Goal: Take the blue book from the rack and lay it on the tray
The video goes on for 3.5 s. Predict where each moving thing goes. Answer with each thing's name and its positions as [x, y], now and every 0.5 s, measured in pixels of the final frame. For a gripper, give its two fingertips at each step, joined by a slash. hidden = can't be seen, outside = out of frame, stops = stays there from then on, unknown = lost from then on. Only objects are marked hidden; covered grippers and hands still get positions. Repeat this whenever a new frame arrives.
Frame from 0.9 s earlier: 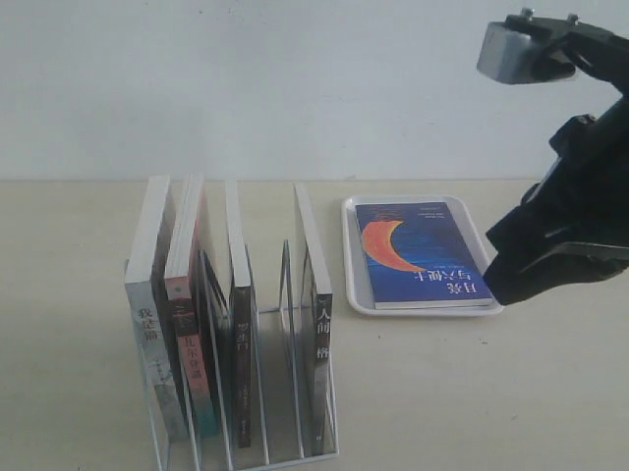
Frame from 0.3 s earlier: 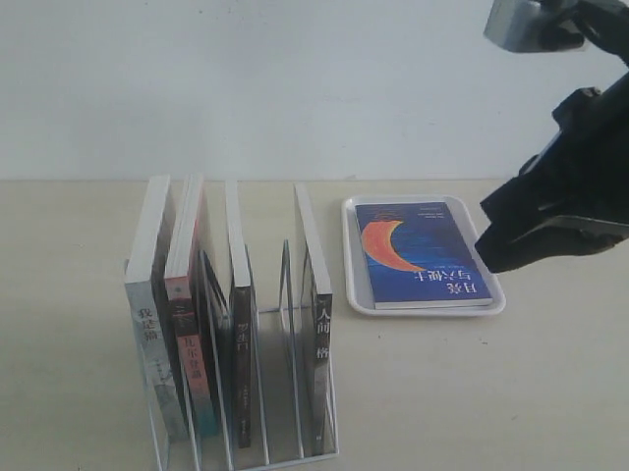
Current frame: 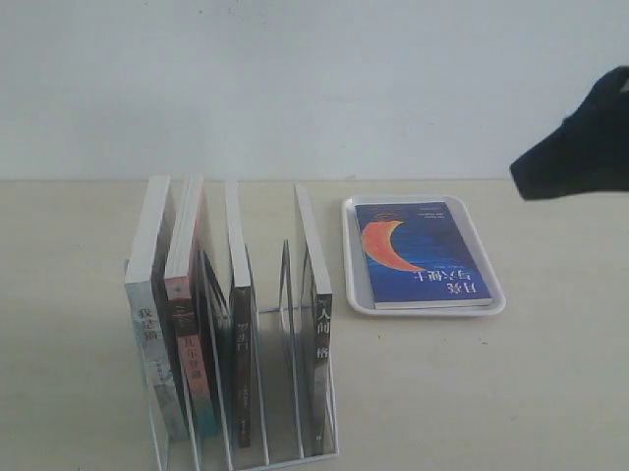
robot's right gripper: [523, 167]/[525, 166] outside outside outside outside stops

